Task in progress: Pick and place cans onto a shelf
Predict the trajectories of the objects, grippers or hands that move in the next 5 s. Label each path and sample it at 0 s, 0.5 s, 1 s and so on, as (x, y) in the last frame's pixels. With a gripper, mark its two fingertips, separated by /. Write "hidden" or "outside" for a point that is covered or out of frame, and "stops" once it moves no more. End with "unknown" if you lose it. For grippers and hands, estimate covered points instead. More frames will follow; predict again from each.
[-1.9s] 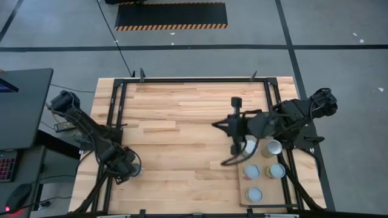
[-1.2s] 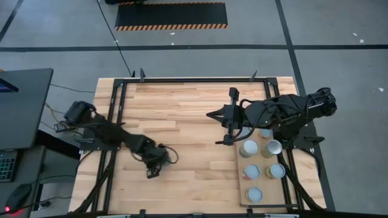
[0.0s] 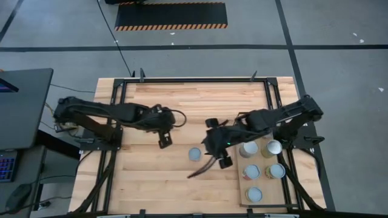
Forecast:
robot's left gripper: (172, 129)/(172, 129) (162, 126)/(162, 126) (140, 122)/(140, 122) (140, 120)/(140, 120) (140, 120)/(140, 120) (140, 117)/(140, 118) (142, 117)/(142, 117) (144, 117)/(144, 117) (145, 117)/(145, 117) (148, 117)/(148, 117) (154, 117)/(154, 118)
robot's right gripper: (206, 153)/(203, 143) (200, 161)/(191, 145) (201, 158)/(188, 150) (200, 158)/(187, 151) (199, 160)/(188, 151) (183, 157)/(191, 146) (186, 155)/(196, 146) (190, 158)/(200, 149) (195, 160)/(205, 155) (235, 167)/(248, 164) (266, 184)/(280, 181)

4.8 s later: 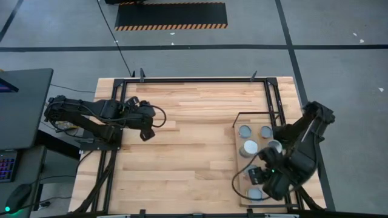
robot's left gripper: (151, 117)/(151, 117) (158, 117)/(158, 118) (161, 117)/(161, 117) (162, 117)/(162, 117) (162, 117)/(162, 117) (162, 117)/(162, 117) (162, 117)/(162, 117) (162, 117)/(162, 117) (162, 117)/(162, 117) (172, 122)/(172, 123) (179, 124)/(179, 124)
robot's right gripper: (258, 176)/(271, 173) (268, 191)/(281, 187) (267, 191)/(279, 187) (266, 194)/(278, 190) (268, 192)/(280, 188) (268, 194)/(282, 189) (264, 193)/(279, 189) (268, 192)/(283, 187) (269, 191)/(284, 186) (255, 177)/(267, 171) (220, 159)/(218, 142)

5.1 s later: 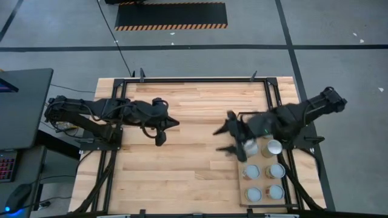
robot's left gripper: (179, 124)/(179, 124) (189, 114)/(189, 114) (177, 104)/(177, 105) (168, 108)/(168, 108) (156, 108)/(156, 108) (158, 109)/(158, 109) (158, 117)/(158, 117) (158, 124)/(158, 124) (153, 124)/(153, 124) stops
robot's right gripper: (216, 152)/(213, 136) (207, 114)/(206, 112) (240, 96)/(239, 95) (251, 99)/(250, 97) (250, 110)/(250, 108) (278, 106)/(278, 104) (257, 114)/(257, 112) (250, 120)/(250, 119) (248, 121)/(248, 120) (243, 126)/(242, 125) (244, 125)/(244, 124)

